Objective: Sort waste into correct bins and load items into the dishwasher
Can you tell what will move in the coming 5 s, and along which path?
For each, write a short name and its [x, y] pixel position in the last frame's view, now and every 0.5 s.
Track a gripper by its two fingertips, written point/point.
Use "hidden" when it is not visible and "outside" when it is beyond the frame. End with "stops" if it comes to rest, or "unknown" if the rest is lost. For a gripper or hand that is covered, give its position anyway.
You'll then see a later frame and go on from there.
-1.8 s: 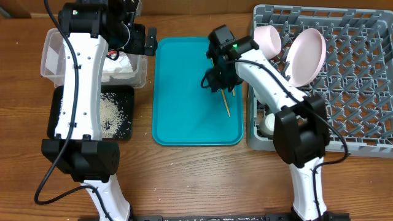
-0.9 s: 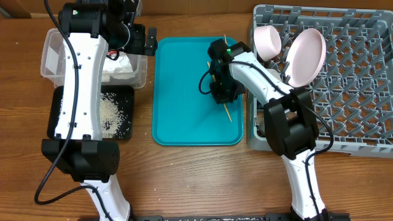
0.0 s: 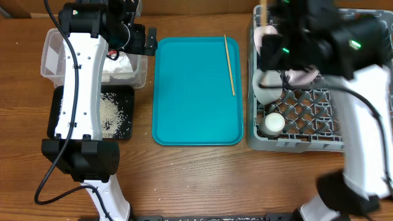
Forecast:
wooden chopstick: [263, 34] [279, 75] [290, 108] [289, 108] hidden hidden hidden [289, 108] stops
wooden chopstick: [229, 65] [229, 65] [229, 65] [229, 65] [229, 65] [229, 65] [231, 58] [236, 39] [283, 59] [301, 98] [291, 107]
robot's right gripper: [273, 62]/[273, 62] [299, 102]/[299, 102] [294, 104]/[306, 105] [228, 61]/[245, 60] [222, 63]/[235, 61] [226, 75]/[236, 73] [229, 81]/[229, 81] [244, 50]/[245, 50] [288, 87]/[289, 87] [303, 112]/[308, 113] [296, 109]/[313, 110]

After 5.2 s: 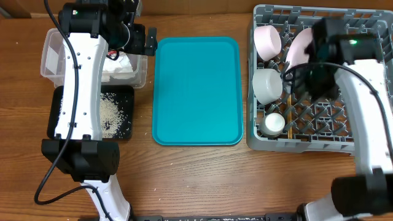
robot's left gripper: [125, 45]/[156, 46] [125, 45]/[156, 46] [125, 45]/[156, 46] [125, 45]/[156, 46] [125, 45]/[156, 46] [125, 45]/[156, 47] [125, 45]/[156, 47] [118, 33]/[151, 35] [101, 22]/[141, 29] [104, 107]/[139, 110] [109, 129]/[142, 131]
robot's right gripper: [289, 92]/[318, 94] [314, 88]/[359, 91] [346, 76]/outside [298, 104]/[332, 105] [281, 125]/[310, 123] stops

